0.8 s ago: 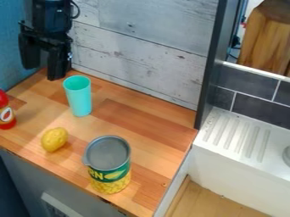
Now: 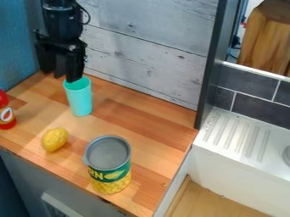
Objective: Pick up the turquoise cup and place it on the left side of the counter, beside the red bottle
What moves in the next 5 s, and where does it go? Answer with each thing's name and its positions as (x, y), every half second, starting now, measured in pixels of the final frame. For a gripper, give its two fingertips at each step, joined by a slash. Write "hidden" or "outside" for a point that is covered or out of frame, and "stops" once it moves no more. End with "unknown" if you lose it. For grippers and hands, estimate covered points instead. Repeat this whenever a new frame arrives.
turquoise cup: (78, 96) (78, 96) (78, 96) (78, 96) (61, 81) (39, 62) (13, 58) (13, 75) (21, 87) stops
black robot gripper: (47, 72)/(74, 81) (66, 82)/(90, 91) (74, 88)/(97, 96) (79, 94)/(94, 100) (63, 80)/(74, 85) (42, 60)/(51, 65) (15, 54)/(24, 59) (15, 70)/(23, 74) (24, 82)/(31, 87) (22, 78)/(36, 86) (14, 56)/(39, 63)

